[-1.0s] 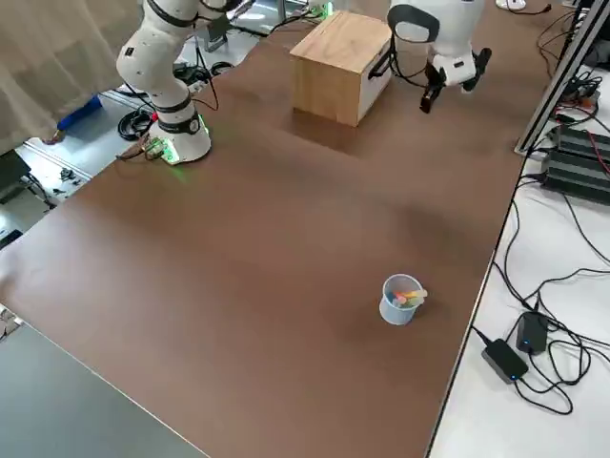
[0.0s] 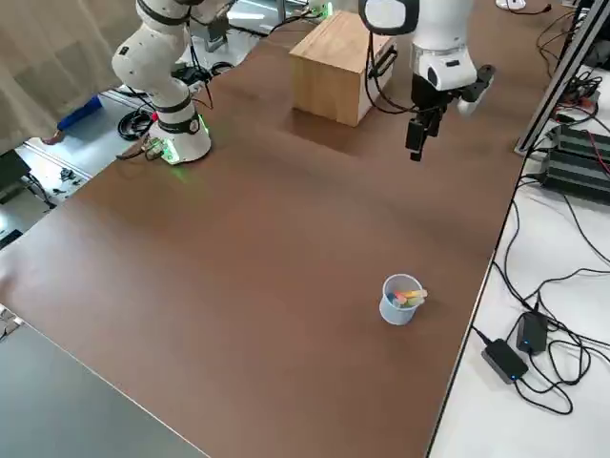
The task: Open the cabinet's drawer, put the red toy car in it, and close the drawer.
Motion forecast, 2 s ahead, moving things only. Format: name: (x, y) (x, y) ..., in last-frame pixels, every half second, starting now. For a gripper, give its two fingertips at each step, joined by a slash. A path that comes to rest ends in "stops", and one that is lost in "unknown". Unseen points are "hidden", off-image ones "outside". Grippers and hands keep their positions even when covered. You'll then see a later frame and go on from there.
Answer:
robot's right gripper: (417, 158)/(432, 135) (392, 140)/(414, 116) (363, 108)/(387, 83) (350, 85)/(369, 59) (347, 87)/(370, 62)

